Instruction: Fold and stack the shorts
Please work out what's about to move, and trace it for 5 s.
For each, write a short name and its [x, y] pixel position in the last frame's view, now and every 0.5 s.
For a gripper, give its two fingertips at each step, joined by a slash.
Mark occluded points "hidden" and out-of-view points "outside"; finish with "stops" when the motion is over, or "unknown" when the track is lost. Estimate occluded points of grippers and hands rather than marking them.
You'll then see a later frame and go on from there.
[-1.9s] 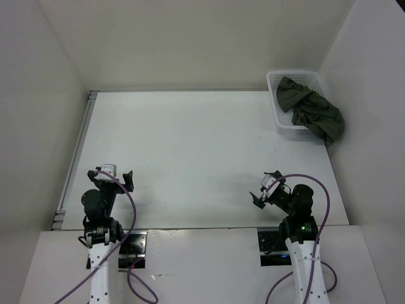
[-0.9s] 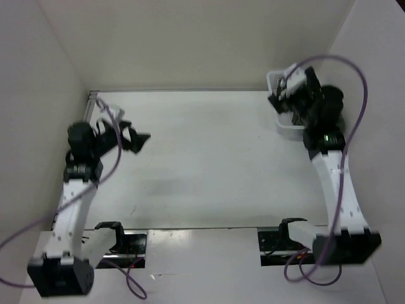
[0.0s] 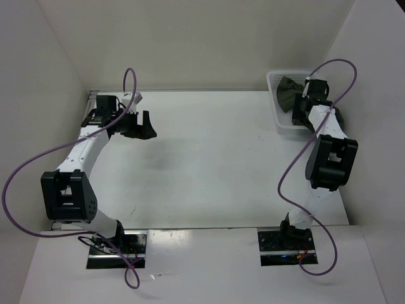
dark green shorts: [311, 109] [311, 109] [293, 109] [286, 79] [221, 74] [165, 118] [166, 145] [170, 148] stops
white plastic basket: [297, 101] [297, 101] [279, 105] [270, 108] [270, 108] [272, 108] [273, 108] [279, 106] [286, 105] stops
robot's left gripper: [141, 132]/[156, 135] [141, 132]/[156, 135] [141, 131]/[156, 133] [136, 121]/[153, 126] [111, 122]/[130, 125] [92, 129]/[113, 130] [97, 148]/[118, 147] [99, 150]/[119, 149] [100, 149]/[120, 148] [104, 154]/[123, 153] [106, 165]/[126, 164]
robot's right gripper: [296, 117]/[307, 118] [298, 123]/[298, 123] [291, 92]/[291, 92] outside outside [176, 69]/[176, 69] [201, 156]/[211, 145] [234, 133]/[242, 129] [266, 136]/[275, 135] [251, 136]/[262, 131] [221, 159]/[233, 146]

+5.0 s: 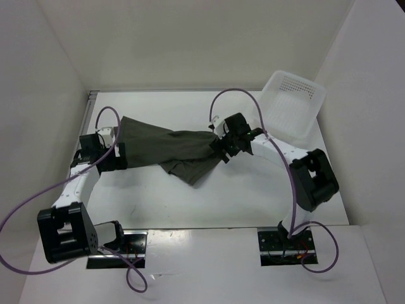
dark green shorts: [170, 148] [170, 148] [173, 144] [165, 98] [169, 118] [177, 155] [178, 165] [177, 166] stops
robot's left gripper: [106, 165]/[126, 163] [112, 168]/[131, 167] [126, 162]/[126, 162] [100, 75]/[100, 75] [99, 122]/[99, 122] [120, 191]/[120, 191] [120, 197]/[131, 198] [119, 175]/[136, 175] [121, 173]/[135, 173] [130, 167]/[130, 167] [124, 144]/[140, 145]
robot's right gripper: [221, 157]/[233, 145] [218, 157]/[228, 145] [219, 145]/[219, 145] [213, 71]/[213, 71] [217, 116]/[217, 116] [231, 178]/[231, 178] [239, 201]/[235, 186] [236, 186]/[236, 171] [225, 201]/[222, 186] [235, 200]/[235, 200] [214, 184]/[215, 162]

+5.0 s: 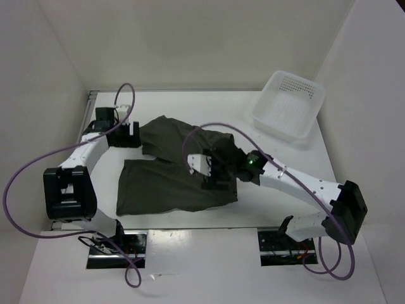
robot's left gripper: [124, 144]/[140, 144] [137, 136]/[152, 137] [150, 140]/[150, 140] [141, 137]/[155, 139] [145, 124]/[158, 124] [159, 137]/[159, 137] [151, 113]/[153, 114] [148, 165]/[160, 169] [147, 154]/[152, 155] [154, 155]/[162, 156] [160, 152]/[167, 153]
robot's right gripper: [214, 184]/[215, 162] [211, 148]/[220, 135] [213, 143]/[221, 133] [212, 148]/[219, 137] [215, 144]/[223, 134] [222, 140]/[224, 137] [216, 130]/[216, 130] [217, 155]/[217, 155] stops

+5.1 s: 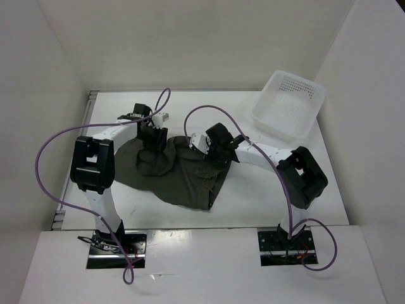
dark green shorts: [172, 170] [172, 168] [170, 147] [170, 157] [170, 165] [170, 165] [170, 165] [178, 138] [184, 148] [182, 133] [186, 149]
robot's left gripper: [160, 152]/[167, 153] [165, 143]/[165, 143] [142, 77]/[142, 77] [136, 141]/[136, 141] [125, 151]/[125, 151] [127, 158]/[127, 158] [127, 158]/[127, 158] [122, 114]/[122, 114] [136, 161]/[136, 161] [125, 96]/[125, 96] [142, 153]/[142, 153]
robot's right gripper: [218, 156]/[218, 156] [219, 156]/[219, 156] [222, 138]/[222, 138] [223, 138]/[223, 138] [208, 155]/[213, 141] [224, 140]/[237, 138] [218, 147]/[223, 148] [218, 99]/[218, 99] [229, 143]/[229, 143] [217, 87]/[217, 87] [226, 134]/[226, 134]

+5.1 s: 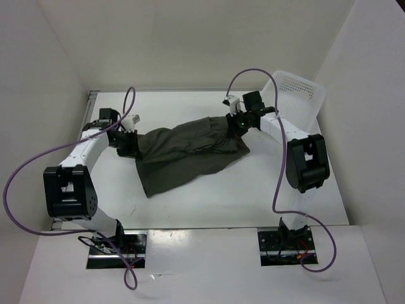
dark green shorts: [187, 153] [191, 164] [195, 175] [188, 150] [168, 90] [177, 126] [184, 136] [178, 91] [162, 102] [174, 147] [180, 144]
robot's left gripper: [142, 158]/[142, 158] [139, 156]/[139, 156] [145, 193]/[145, 193] [129, 119]/[129, 119] [83, 44]/[83, 44] [121, 150]/[121, 150] [119, 144]/[119, 144] [104, 72]/[104, 72] [100, 92]/[100, 92] [121, 156]/[121, 156] [123, 126]/[123, 126]
robot's right gripper: [228, 136]/[228, 136] [232, 139]/[232, 139] [243, 163]/[243, 163] [229, 110]/[229, 110] [222, 45]/[222, 45] [233, 163]/[233, 163] [232, 170]/[232, 170] [215, 68]/[215, 68] [217, 88]/[217, 88] [221, 175]/[221, 175] [232, 149]/[232, 149]

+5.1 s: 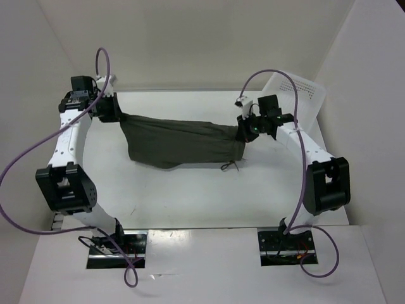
dark green shorts: [180, 141] [184, 135] [186, 133] [186, 134] [186, 134] [187, 133] [185, 130] [181, 133] [179, 139] [180, 141] [181, 143]
robot's left gripper: [125, 119]/[125, 119] [130, 111]/[130, 111] [129, 109]/[142, 109] [128, 135]/[138, 135] [127, 143]/[138, 143] [134, 145]/[142, 144] [143, 131]/[143, 131] [131, 157]/[132, 157] [130, 144]/[139, 143] [143, 139]/[153, 138] [152, 140]/[159, 141]
robot's right gripper: [236, 139]/[236, 139] [231, 124]/[231, 124] [230, 106]/[244, 108] [229, 119]/[242, 118] [226, 142]/[240, 143] [229, 143]/[239, 143] [226, 133]/[226, 133] [224, 138]/[226, 138] [227, 144]/[229, 143] [229, 146]/[230, 146] [229, 147]/[231, 147]

